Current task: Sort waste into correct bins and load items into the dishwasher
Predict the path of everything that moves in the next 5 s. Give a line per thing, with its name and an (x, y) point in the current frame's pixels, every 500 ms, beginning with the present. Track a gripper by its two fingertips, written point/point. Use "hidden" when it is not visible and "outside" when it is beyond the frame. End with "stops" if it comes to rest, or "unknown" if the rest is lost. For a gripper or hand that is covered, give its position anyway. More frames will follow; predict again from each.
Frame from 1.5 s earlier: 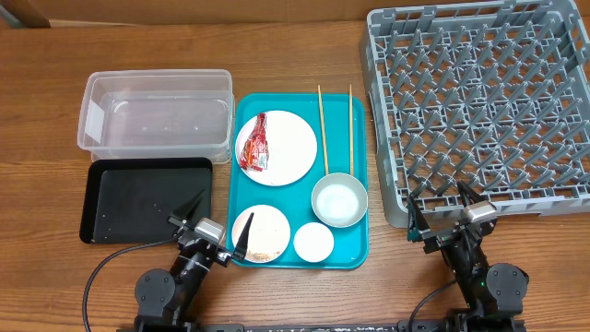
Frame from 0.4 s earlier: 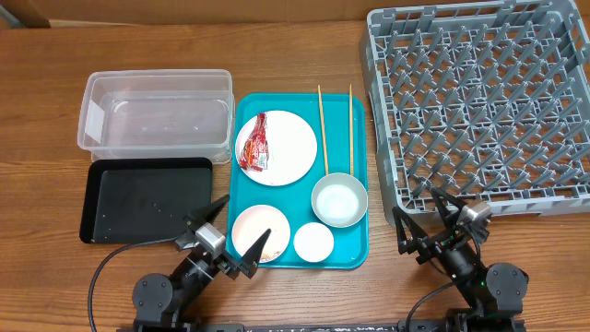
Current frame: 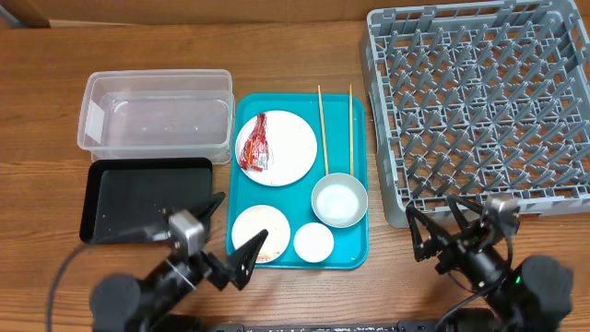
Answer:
white cup: (313, 243) (315, 242) (316, 242) (317, 242) (319, 190) (321, 169) (336, 170) (377, 172) (418, 174) (419, 188) (415, 188)
robot's left gripper: (225, 193)/(265, 228) (273, 179)/(294, 187) (285, 223)/(317, 234) (301, 228)/(301, 228) (299, 167)/(300, 167) (307, 162)/(307, 162) (307, 161)/(307, 161) (305, 165)/(307, 163) (246, 177)/(272, 175) (192, 177)/(247, 173) (228, 186)/(266, 188)
robot's right gripper: (409, 207)/(448, 196) (416, 171)/(460, 171) (411, 172)/(453, 178) (411, 174)/(452, 180) (394, 189)/(422, 183) (352, 206)/(365, 173) (322, 197)/(333, 172) (336, 188)/(350, 174) (428, 188)/(457, 197) (406, 193)/(449, 209) (394, 169)/(430, 178)

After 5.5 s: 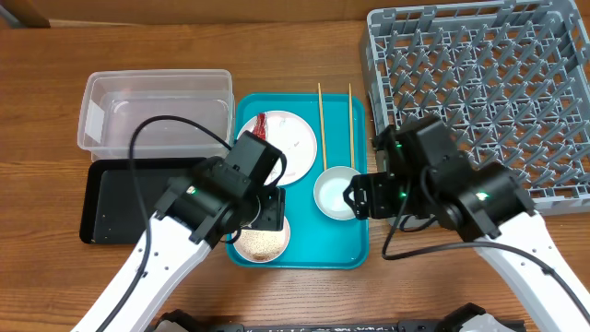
pink bowl: (261, 233) (261, 233) (258, 226) (253, 219) (220, 202) (187, 185) (174, 177) (175, 174) (196, 185) (231, 204) (257, 222)
white rice: (261, 236) (261, 236) (258, 230) (253, 222) (216, 217) (180, 212) (164, 211) (162, 211) (161, 209) (159, 206) (159, 204)
robot's left gripper: (245, 208)/(279, 209) (269, 221)/(295, 223) (284, 229)/(286, 229) (280, 218)/(280, 218) (209, 181)/(209, 181) (178, 164)/(178, 163) (168, 162)/(168, 162) (170, 160)/(170, 160) (196, 174)/(196, 174) (239, 190)/(239, 190) (290, 227)/(290, 227)
robot's right gripper: (344, 198)/(380, 193) (360, 185)/(404, 190) (394, 174)/(444, 186) stops

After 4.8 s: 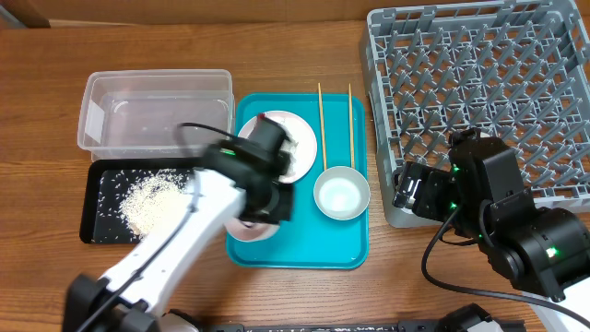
pink bowl: (252, 216) (265, 231) stops
crumpled white napkin: (285, 141) (285, 141) (284, 159) (282, 160) (225, 137) (188, 122) (188, 121) (188, 121) (188, 121) hidden hidden
red wrapper: (255, 144) (255, 144) hidden (255, 144) (257, 145) (258, 146) (258, 148) (242, 131) (219, 122) hidden (210, 125)
robot's left gripper: (282, 217)/(282, 217) (267, 224)/(303, 224) (262, 147)/(297, 144) (276, 160)/(276, 160) (194, 107)/(216, 100) (233, 120)/(261, 117) (245, 145)/(271, 149) (265, 134)/(265, 134) (178, 116)/(205, 108) (175, 109)/(215, 101) (171, 158)/(232, 155)
robot's right gripper: (395, 177)/(445, 189) (395, 178)/(445, 190) (395, 178)/(445, 190) (395, 178)/(445, 190) (395, 178)/(446, 191) (395, 179)/(446, 192) (395, 179)/(446, 192) (395, 180)/(446, 192) (396, 180)/(446, 192) (403, 179)/(455, 192) (404, 178)/(457, 191)

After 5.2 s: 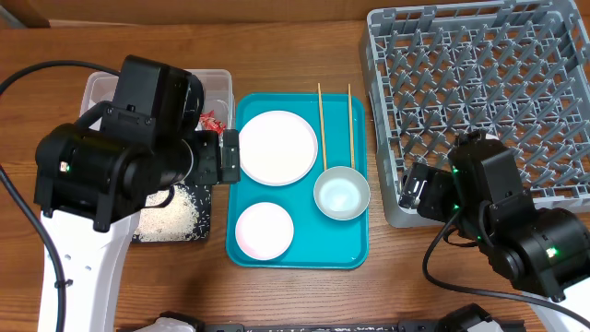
robot's left gripper: (175, 158)/(236, 155) (171, 141)/(233, 139) (141, 148)/(203, 150) (163, 176)/(219, 187) (176, 186)/(227, 195) (183, 192)/(231, 201) stops
robot's right gripper: (404, 178)/(457, 191) (404, 178)/(457, 191) (405, 178)/(457, 191) (405, 178)/(457, 191) (405, 178)/(457, 192) (405, 178)/(457, 191) (394, 161)/(444, 174) (314, 221)/(354, 213) (329, 209)/(359, 201) (342, 177)/(365, 169) (356, 189)/(357, 189)

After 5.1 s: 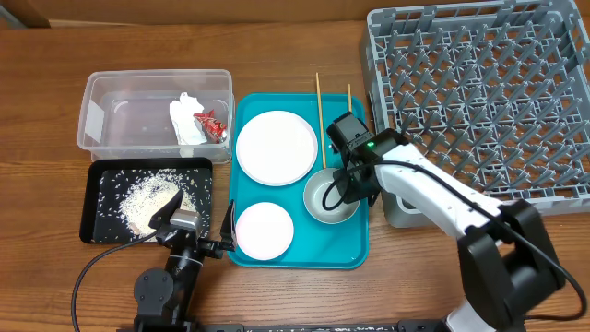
pink bowl: (265, 231) (265, 231) (265, 231) (265, 231) (265, 231) (265, 231) (265, 231) (265, 231) (265, 231) (280, 222) (373, 155)
pale grey bowl: (332, 196) (390, 140) (513, 85) (497, 102) (495, 103) (495, 106) (478, 113) (451, 125) stops
robot's right gripper: (357, 189)/(358, 189) (422, 113)/(422, 114) (527, 105)/(527, 105) (505, 120)/(506, 120) (513, 114)/(513, 114) (510, 116)/(510, 116) (480, 117)/(489, 117) (402, 138)/(421, 134) (292, 206)/(318, 201) (302, 235)/(304, 235) (378, 146)/(378, 146)

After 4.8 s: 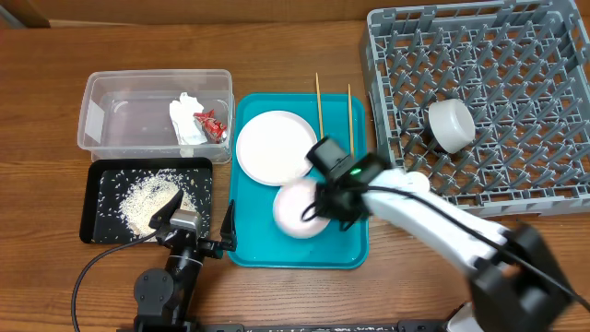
pink bowl: (302, 208) (478, 74) (542, 105) (564, 120) (558, 122) (552, 125) (542, 126) (511, 136) (503, 138) stops
robot's right gripper: (329, 214)/(329, 214) (508, 109)/(508, 109) (572, 134)/(572, 134) (570, 136)/(570, 136) (559, 139)/(559, 139) (557, 138)/(557, 138) (553, 140)/(555, 141) (485, 130)/(509, 130) (377, 148)/(397, 147) (351, 170)/(367, 169) (320, 152)/(338, 147)

